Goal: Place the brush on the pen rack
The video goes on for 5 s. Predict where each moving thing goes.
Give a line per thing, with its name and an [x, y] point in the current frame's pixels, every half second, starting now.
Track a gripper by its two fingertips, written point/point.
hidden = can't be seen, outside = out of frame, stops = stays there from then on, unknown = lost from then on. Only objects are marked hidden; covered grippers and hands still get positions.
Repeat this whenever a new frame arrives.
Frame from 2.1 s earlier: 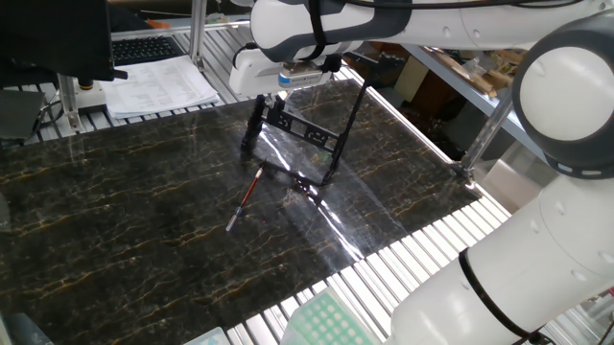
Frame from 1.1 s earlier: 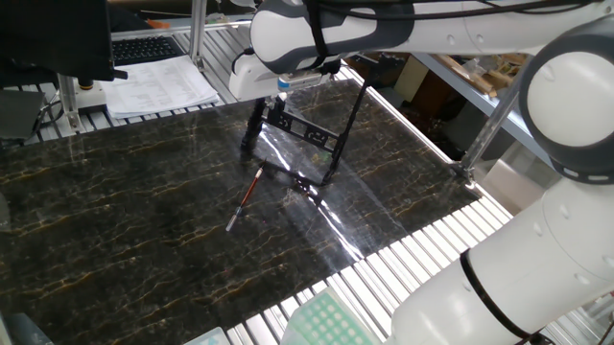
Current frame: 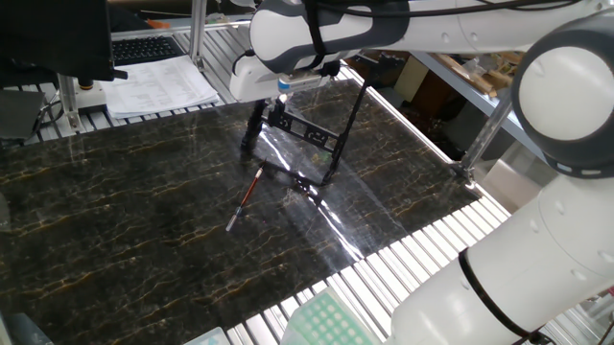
gripper: [273, 125]/[273, 125] [272, 131]/[272, 131] [274, 140]/[274, 140] [275, 147]/[275, 147] [275, 149]/[275, 149] [275, 149]/[275, 149] [275, 149]/[275, 149] [269, 153]/[269, 153] [266, 160]/[266, 160] [265, 168]/[265, 168] [262, 171]/[262, 171]

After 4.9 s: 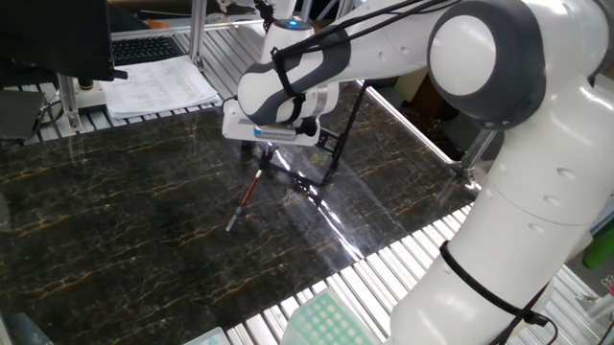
gripper: [263, 171]/[263, 171] [260, 174]/[260, 174] [256, 176]/[256, 176] [256, 176]/[256, 176] [254, 177]/[254, 177] [253, 178]/[253, 178] stops

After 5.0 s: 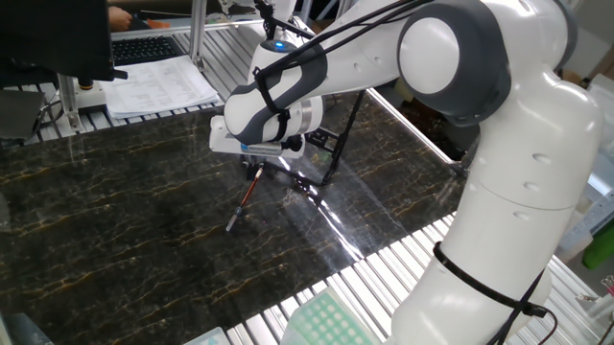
gripper: [250, 180]/[250, 180] [249, 180]/[249, 180] [248, 181]/[248, 181] [248, 181]/[248, 181] [248, 182]/[248, 182] [248, 184]/[248, 184] [246, 186]/[246, 186] [246, 186]/[246, 186] [246, 186]/[246, 186] [246, 186]/[246, 186] [265, 192]/[232, 183]

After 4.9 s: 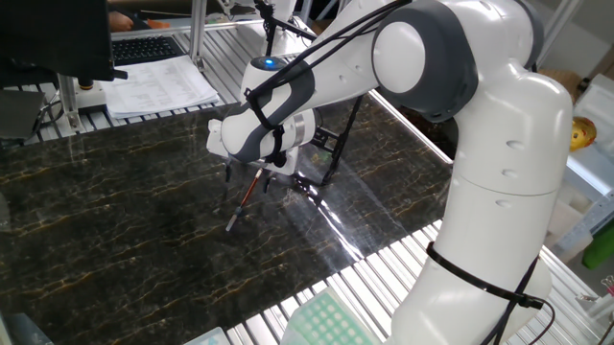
red-handled calligraphy brush: [246, 196] [246, 196] [246, 196] [246, 196] [246, 196] [246, 196] [248, 199] [248, 199] [249, 190] [249, 179] [250, 165]
gripper: [263, 192]/[230, 182] [268, 195]/[236, 186] [268, 196]/[235, 187] [267, 196]/[235, 188] [267, 196]/[235, 188] [267, 196]/[235, 188] [267, 196]/[235, 188] [267, 196]/[235, 188] [252, 192]/[251, 191] [251, 176]/[250, 176] [252, 156]/[251, 156]

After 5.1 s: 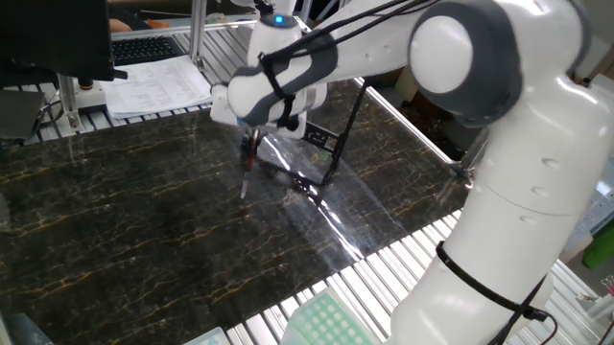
red-handled calligraphy brush: [250, 162] [257, 148] [260, 142] [260, 141] [263, 134] [285, 123] [297, 119] [298, 118] [299, 117] [297, 113] [294, 108]
gripper: [252, 154]/[251, 154] [260, 136]/[259, 136] [262, 135]/[261, 135] [263, 134]/[262, 134] [267, 127]/[266, 127] [289, 111]/[288, 110] [301, 107]/[300, 106] [304, 105]/[302, 105] [306, 98]/[305, 98] [304, 94]/[303, 94] [299, 90]/[298, 90]

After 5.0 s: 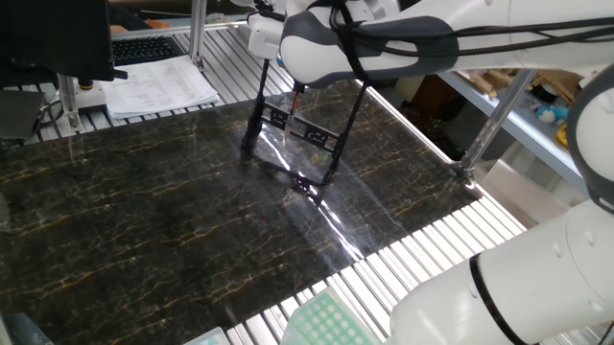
red-handled calligraphy brush: [294, 108] [295, 105] [294, 106] [293, 106] [296, 106] [299, 107] [302, 108] [304, 108] stops

